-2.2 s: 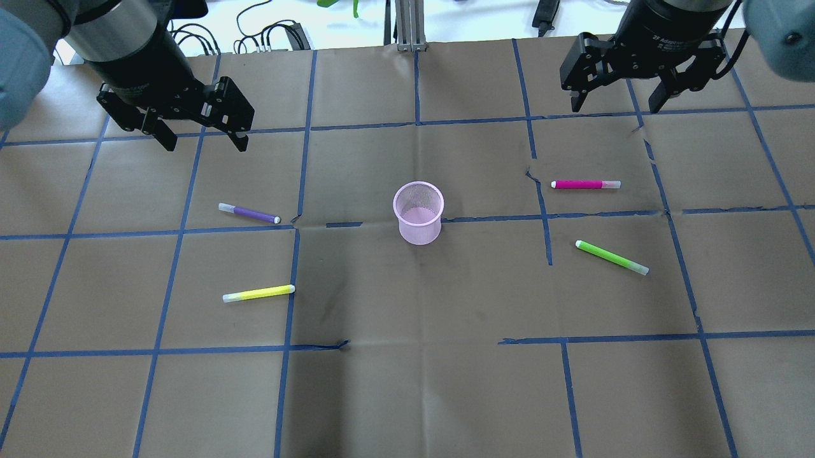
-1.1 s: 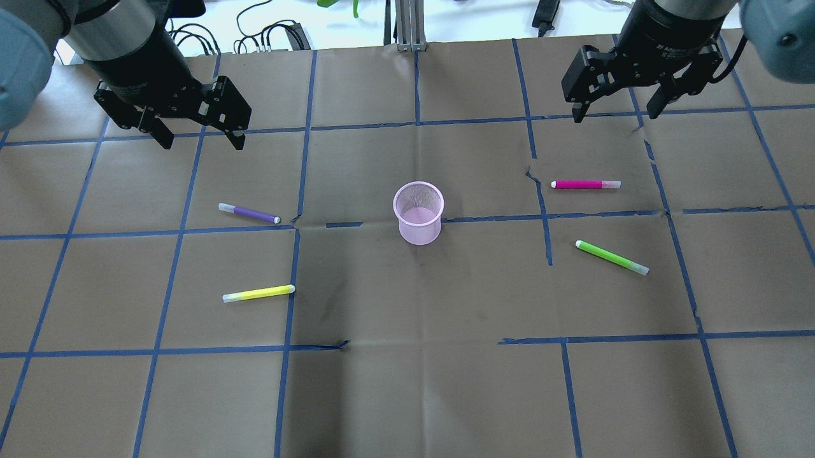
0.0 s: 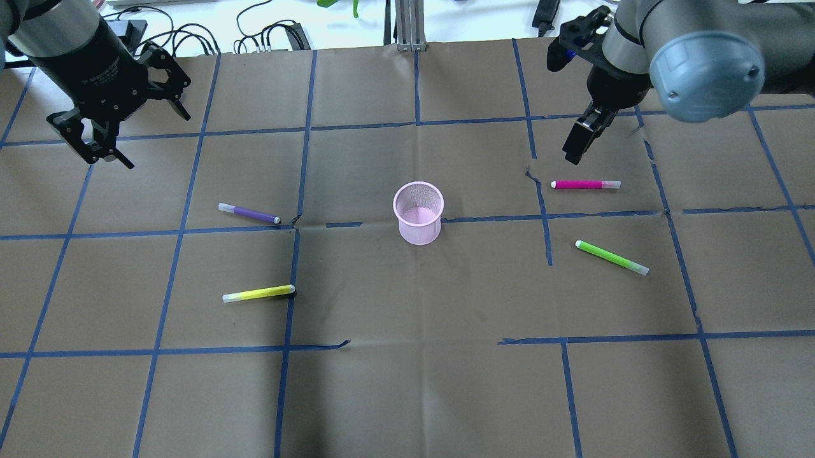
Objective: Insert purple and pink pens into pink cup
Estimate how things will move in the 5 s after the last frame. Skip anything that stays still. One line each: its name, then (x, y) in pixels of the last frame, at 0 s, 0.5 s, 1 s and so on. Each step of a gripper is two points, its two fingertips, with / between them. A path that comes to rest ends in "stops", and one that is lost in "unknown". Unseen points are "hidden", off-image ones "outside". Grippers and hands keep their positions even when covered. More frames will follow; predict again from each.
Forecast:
robot's left gripper: (132, 163)/(183, 120) (147, 158)/(165, 104) (180, 151)/(180, 105) (236, 161)/(236, 122) (240, 186)/(246, 148) (230, 205)/(242, 167) (237, 229)/(248, 190) (244, 229)/(256, 190) stops
robot's right gripper: (573, 158)/(603, 124) (581, 187)/(587, 146) (579, 195)/(577, 154) (572, 196)/(570, 158) (567, 200)/(565, 161) (568, 201)/(564, 163) (568, 202)/(563, 167) (569, 203)/(564, 168) (569, 197)/(566, 174) stops

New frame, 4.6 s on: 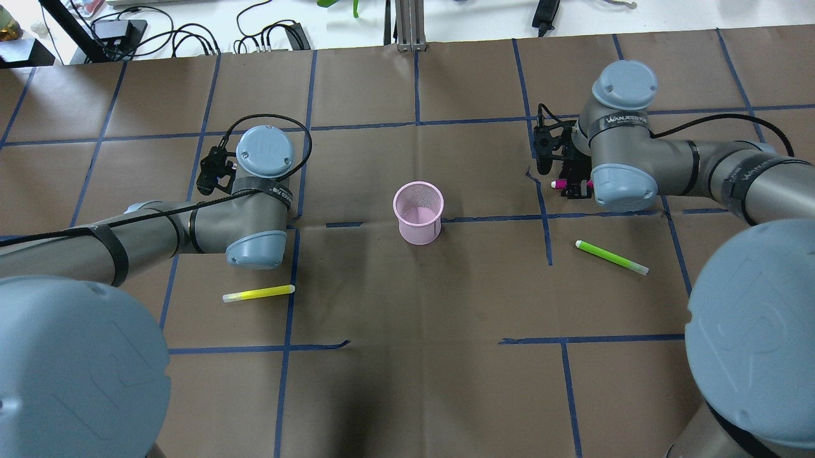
pink pen: (586, 184) (585, 186) (583, 182) (568, 163) (509, 133) (463, 111) (416, 106) (402, 156) (399, 177) (401, 192) (408, 203)
purple pen: hidden hidden hidden hidden hidden hidden (177, 198) (152, 187) (153, 173) (167, 164) (180, 157)
robot's left gripper: (247, 227)/(260, 190) (244, 228)/(257, 194) (250, 221)/(257, 202) (255, 215)/(258, 209) (253, 214)/(256, 208) (228, 206)/(231, 199) (176, 204)/(180, 196) (153, 191)/(157, 182) (153, 175)/(157, 165) (172, 168)/(175, 158) (189, 158)/(191, 149)
robot's right gripper: (567, 194)/(565, 177) (567, 189)/(566, 181) (567, 189)/(566, 182) (555, 167)/(554, 160) (495, 130)/(497, 122) (429, 94)/(433, 85) (386, 99)/(391, 90) (386, 141)/(391, 132) (382, 163)/(387, 154) (385, 182)/(390, 174) (389, 187)/(394, 178)

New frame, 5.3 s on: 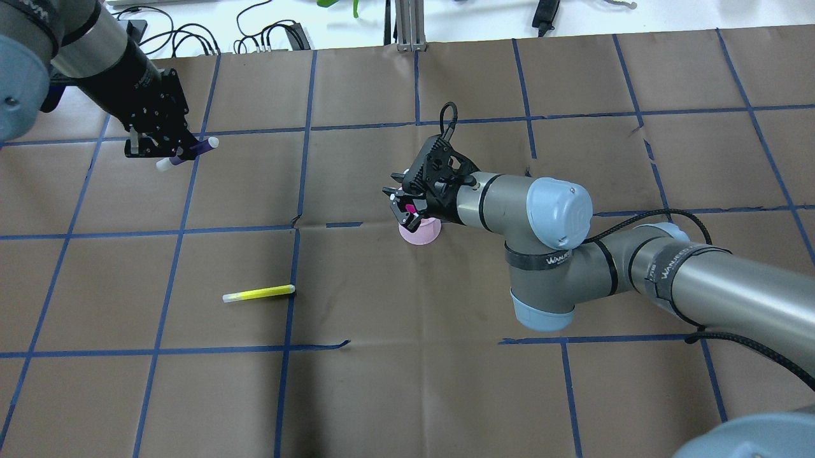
purple pen: (187, 154) (207, 151) (226, 147) (239, 147) (290, 146) (368, 133) (397, 151) (423, 170) (430, 182) (427, 192) (428, 202)
robot's left gripper: (206, 151)/(208, 142) (230, 150)/(232, 141) (233, 149)/(236, 140) (241, 150)/(243, 141) (290, 150)/(291, 141) (369, 135)/(369, 126) (429, 142)/(429, 133) (434, 172)/(433, 163) (432, 185)/(431, 176) (428, 194)/(427, 186) (417, 202)/(416, 190)
robot's right gripper: (387, 193)/(400, 172) (397, 185)/(424, 148) (450, 141)/(486, 107) (553, 127)/(612, 108) (606, 135)/(683, 135) (600, 164)/(677, 166) (589, 165)/(662, 163) (584, 166)/(656, 163) (586, 166)/(659, 162) (590, 162)/(664, 158) (590, 159)/(664, 154)

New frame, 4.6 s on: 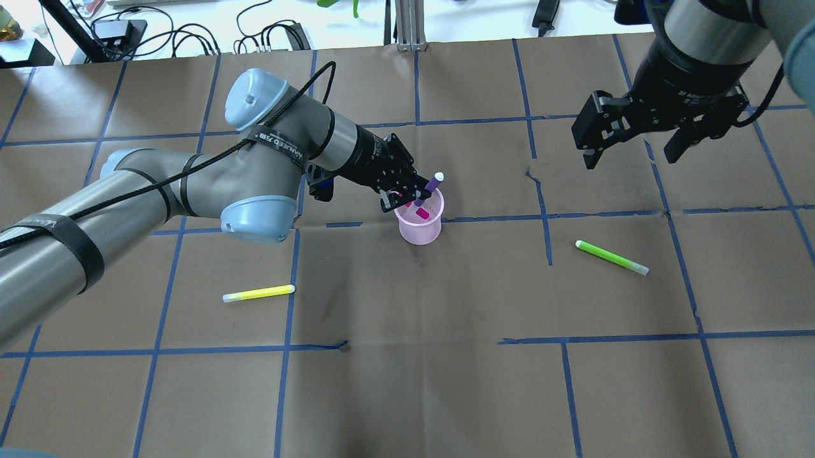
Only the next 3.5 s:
robot's left gripper: (427, 196)/(427, 188) (415, 205)/(413, 182) (374, 191)/(375, 141) (281, 172)/(306, 123) (238, 173)/(293, 150) (217, 194)/(277, 185) (180, 191)/(244, 186) (169, 165)/(237, 160)

